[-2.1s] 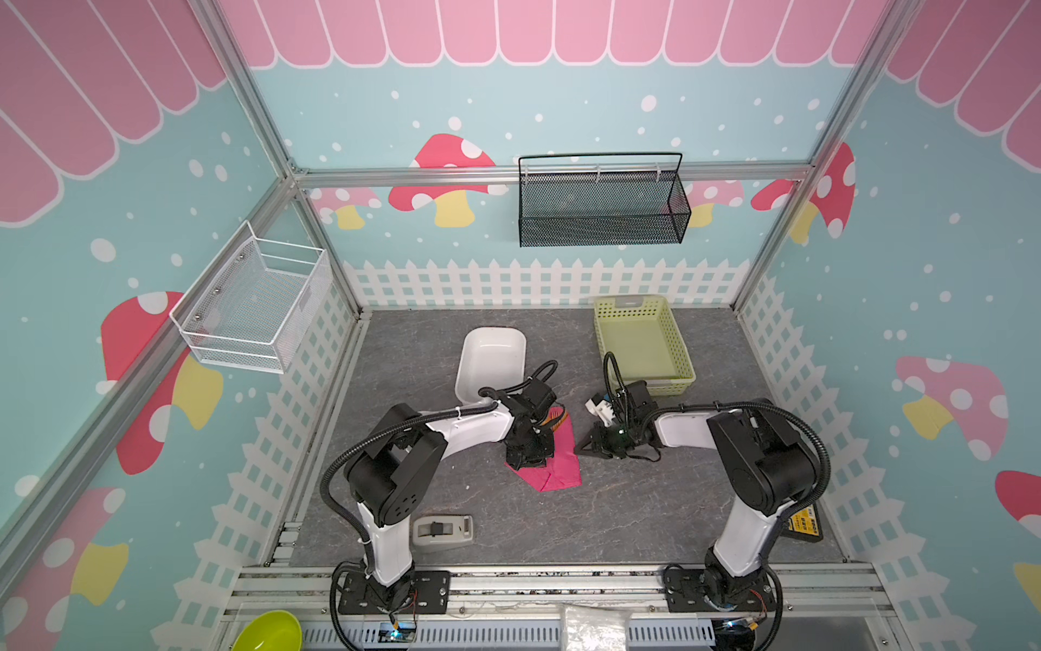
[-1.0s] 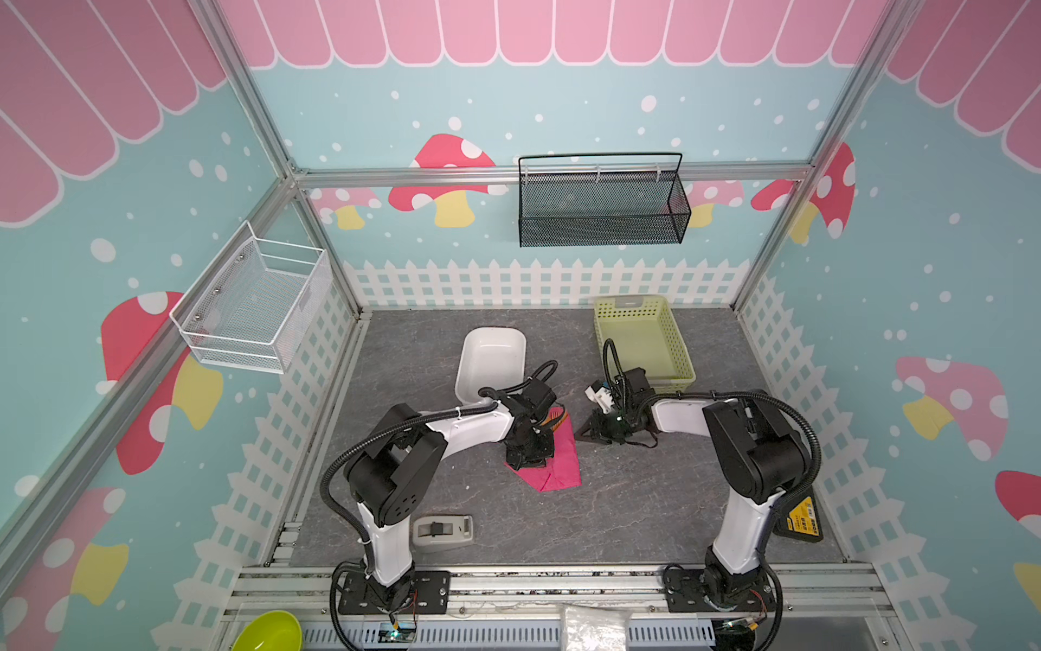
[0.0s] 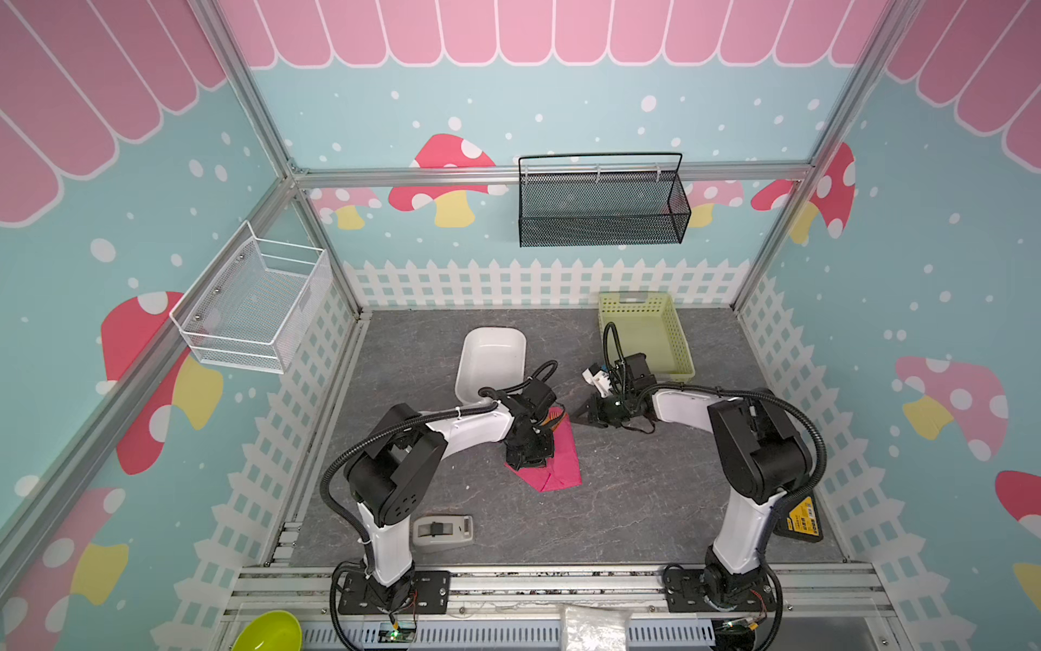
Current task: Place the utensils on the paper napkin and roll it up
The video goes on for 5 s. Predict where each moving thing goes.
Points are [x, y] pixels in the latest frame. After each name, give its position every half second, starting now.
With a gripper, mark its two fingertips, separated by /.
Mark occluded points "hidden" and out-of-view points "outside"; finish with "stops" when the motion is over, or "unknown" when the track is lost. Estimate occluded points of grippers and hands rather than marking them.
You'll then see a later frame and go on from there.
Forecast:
orange plastic spoon: [548, 438] [548, 438] [551, 440] [561, 447] stops
orange plastic fork: [550, 438] [550, 438] [553, 440] [563, 445] [569, 448] stops
robot's left gripper: [544, 465]/[544, 465] [544, 465]/[544, 465] [543, 465]/[544, 465] [549, 458]/[549, 458] [559, 454]/[559, 454] [555, 442]/[556, 442] [558, 430]/[558, 430] [557, 454]/[558, 454] [552, 453]/[555, 452] [560, 449]/[565, 448] [561, 466]/[563, 466]
robot's right gripper: [571, 419]/[571, 419] [555, 447]/[555, 447] [554, 457]/[554, 457] [568, 466]/[568, 466] [575, 473]/[576, 473] [573, 465]/[573, 465] stops

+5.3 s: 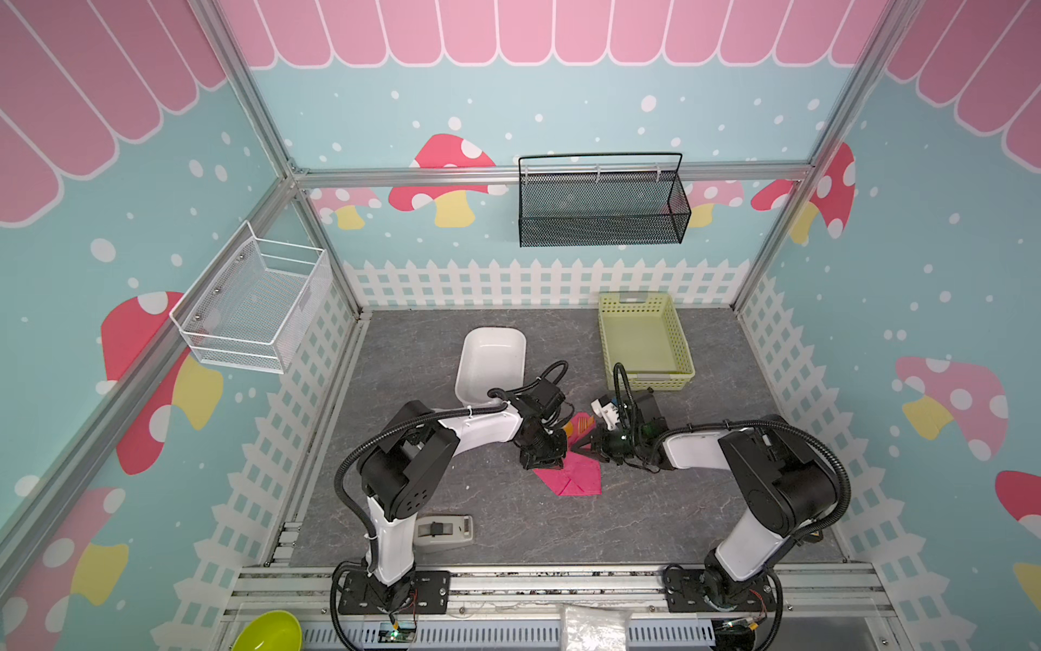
robot's left gripper: [560, 467]/[562, 467] [560, 467]/[561, 467] [560, 467]/[561, 467] [561, 466]/[561, 466] [561, 466]/[561, 466] [561, 466]/[561, 466] [561, 466]/[562, 466] [562, 466]/[563, 466] [562, 466]/[563, 466] [561, 466]/[563, 466] [530, 461]/[541, 458]

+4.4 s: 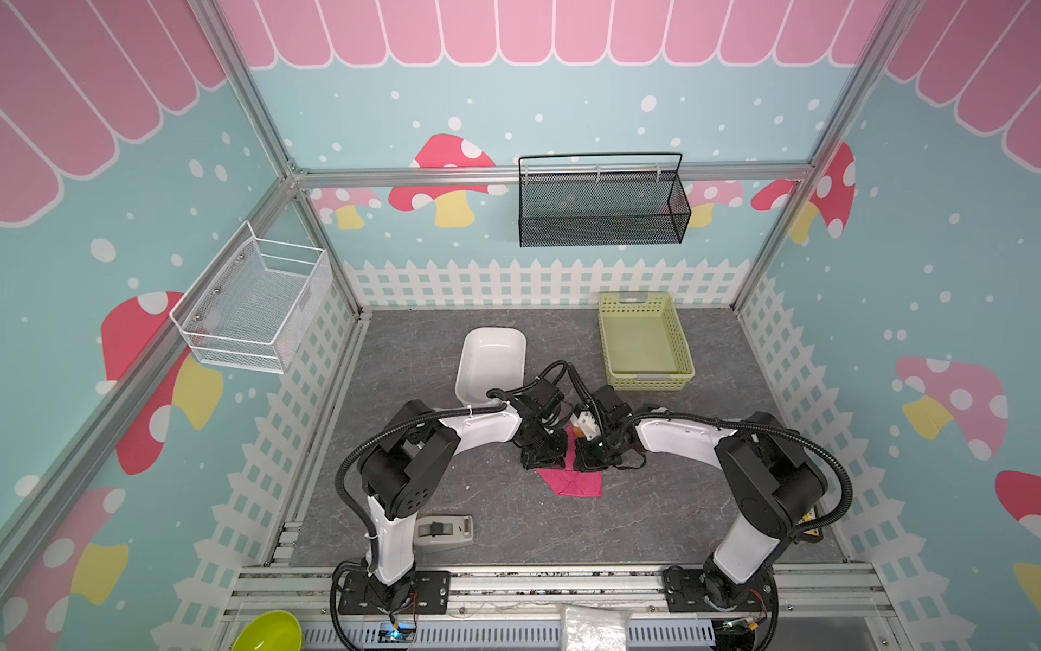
robot's left gripper: [562, 466]/[563, 466] [534, 455]/[544, 452] [535, 470]/[547, 465] [538, 460]/[549, 454] [534, 457]/[541, 454] [540, 448]/[540, 448] [566, 446]/[567, 446] [567, 466]/[567, 466] [566, 467]/[567, 467] [566, 467]/[567, 466] [584, 453]/[585, 452]
robot's right gripper: [575, 468]/[576, 468] [574, 468]/[575, 468] [574, 468]/[575, 468] [574, 468]/[575, 468] [574, 468]/[575, 468] [573, 468]/[574, 468] [572, 468]/[573, 468] [571, 468]/[572, 467] [578, 469]/[580, 468] [588, 491]/[590, 491] [587, 489]/[588, 489]

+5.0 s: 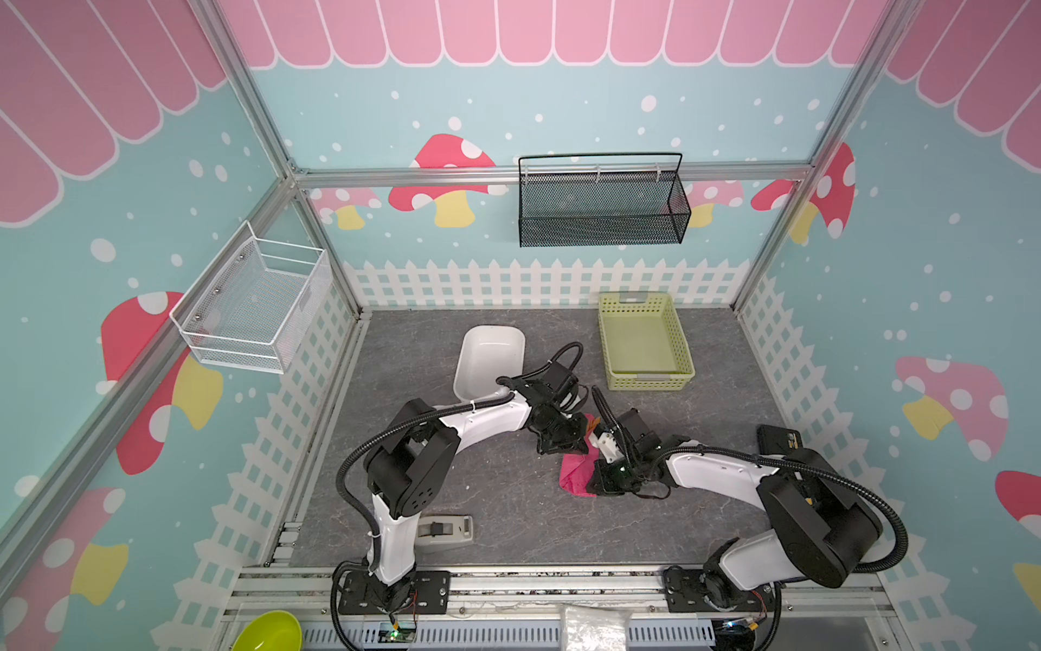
pink paper napkin: [581, 462] [586, 464] [588, 462] [587, 455] [585, 452] [582, 449] [582, 448] [589, 446] stops
robot's left gripper: [586, 452]/[587, 452] [595, 462]/[596, 462] [606, 457]/[606, 457] [597, 443]/[598, 443] [595, 440]/[595, 440] [595, 439]/[595, 439] [596, 438]/[597, 437] [606, 431]/[607, 431] stops
robot's right gripper: [587, 489]/[588, 489] [592, 489]/[592, 489] [594, 487]/[595, 487] [601, 471]/[602, 471] [590, 473]/[591, 474] stops

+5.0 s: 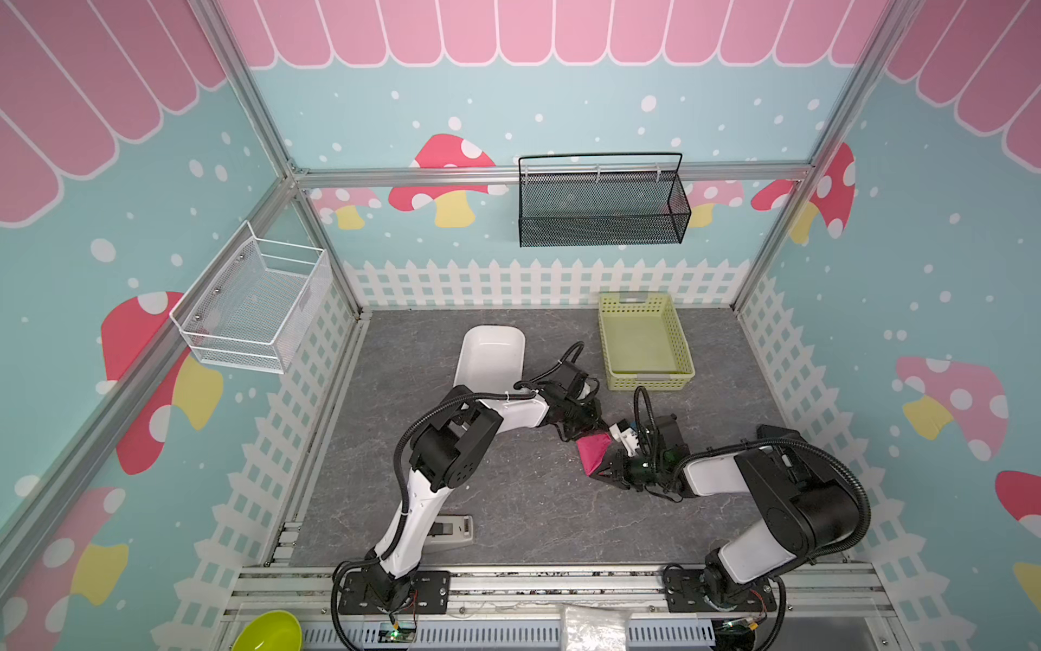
robot's left gripper: [606, 430]/[607, 430] [608, 429]/[609, 429] [608, 429]/[609, 429] [608, 429]/[609, 429] [608, 429]/[609, 429] [608, 429]/[609, 429] [605, 428]/[609, 426] [586, 415]/[592, 413] [588, 436]/[590, 436] [592, 443]/[593, 443] [597, 442]/[599, 442]
robot's right gripper: [590, 474]/[592, 475] [607, 457]/[611, 458] [602, 455]/[610, 458] [599, 460]/[606, 462] [599, 460]/[609, 463] [596, 464]/[602, 466] [598, 465]/[600, 466] stops

